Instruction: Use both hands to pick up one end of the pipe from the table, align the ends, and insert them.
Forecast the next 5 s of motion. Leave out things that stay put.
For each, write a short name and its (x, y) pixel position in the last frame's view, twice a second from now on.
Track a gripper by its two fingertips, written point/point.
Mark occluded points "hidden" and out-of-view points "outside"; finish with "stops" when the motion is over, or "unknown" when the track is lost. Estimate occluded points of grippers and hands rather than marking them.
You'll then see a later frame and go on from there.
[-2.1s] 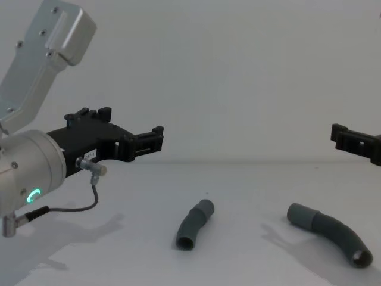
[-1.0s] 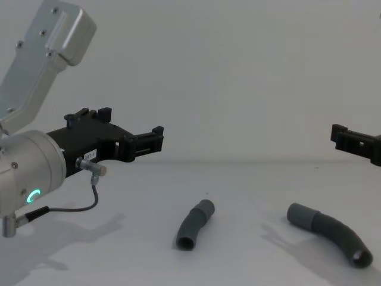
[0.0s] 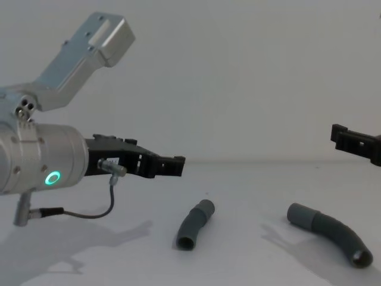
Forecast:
robot's left gripper: (133, 144)/(179, 162) (151, 155)/(195, 171) (161, 168)/(204, 185) (171, 177)/(213, 192) (176, 188)/(218, 204) (176, 194)/(218, 210) (176, 198)/(217, 214) (179, 203)/(214, 216) (187, 207)/(204, 213) stops
robot's right gripper: (338, 137)/outside (338, 137)/outside (338, 137)/outside (338, 137)/outside (338, 137)/outside (338, 137)/outside (338, 137)/outside (338, 137)/outside (338, 137)/outside (338, 137)/outside (326, 147)/(379, 133)

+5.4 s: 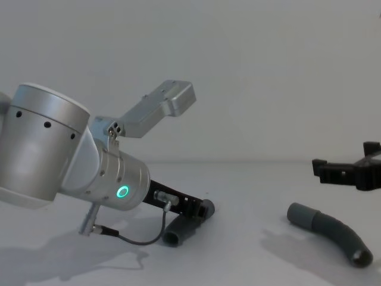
gray corrugated hose: (332, 231) (332, 231) (332, 231) (332, 231) (332, 231) (332, 231) (332, 231) (332, 231) (328, 231) (325, 234) (324, 235)
robot's right gripper: (320, 171)/(369, 152) (326, 196)/(370, 172) (330, 210)/(372, 185) (324, 227)/(364, 203) (317, 235)/(357, 213) (310, 240)/(350, 219) (307, 244)/(347, 223) (307, 246)/(348, 226) (313, 243)/(342, 229) (323, 239)/(335, 233) (323, 238)/(335, 233)

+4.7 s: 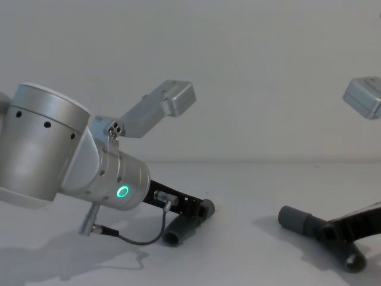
gray hose with white connector: (190, 221) (190, 221) (203, 200) (211, 176) (211, 167) (210, 168) (210, 173) (210, 178) (211, 183) (208, 185) (208, 187)
gray corrugated hose: (324, 235) (324, 235) (325, 209) (339, 180) (359, 173) (363, 175) (354, 176) (344, 182) (337, 192) stops
robot's left gripper: (188, 207)/(202, 213) (188, 208)/(202, 213) (204, 188)/(218, 195) (212, 158)/(225, 166) (212, 151)/(224, 159) (213, 151)/(224, 161) (214, 157)/(223, 169) (218, 162)/(226, 174) (217, 166)/(224, 179) (214, 169)/(221, 182) (215, 171)/(222, 183)
robot's right gripper: (324, 238)/(335, 233) (323, 239)/(335, 233) (322, 218)/(333, 212) (336, 178)/(345, 171) (364, 177)/(371, 168) (370, 183)/(374, 173) (361, 180)/(363, 169) (352, 191)/(352, 180) (345, 199)/(345, 188) (342, 200)/(342, 189) (340, 199)/(341, 188)

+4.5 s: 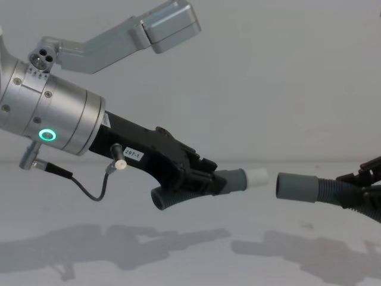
gray hose with white connector: (208, 185) (208, 187) (209, 189) (208, 189) (206, 187) (207, 187) (208, 187) (212, 187) (217, 187) (220, 187) (221, 186)
gray corrugated hose: (335, 194) (334, 192) (334, 191) (335, 190) (335, 191) (334, 193) (333, 194) (332, 194) (331, 188) (330, 182) (328, 181)
robot's left gripper: (214, 169)/(221, 182) (215, 171)/(222, 183) (214, 172)/(222, 185) (214, 172)/(221, 185) (212, 171)/(220, 184) (212, 170)/(219, 183) (214, 170)/(221, 183) (218, 170)/(225, 183) (223, 171)/(230, 184) (227, 170)/(235, 184) (229, 169)/(236, 182)
robot's right gripper: (342, 200)/(342, 189) (340, 199)/(341, 188) (339, 197)/(340, 187) (340, 196)/(341, 186) (339, 198)/(340, 188) (338, 199)/(339, 189) (337, 200)/(338, 189) (336, 199)/(337, 189) (335, 195)/(336, 185) (332, 183)/(333, 175) (328, 185)/(329, 177)

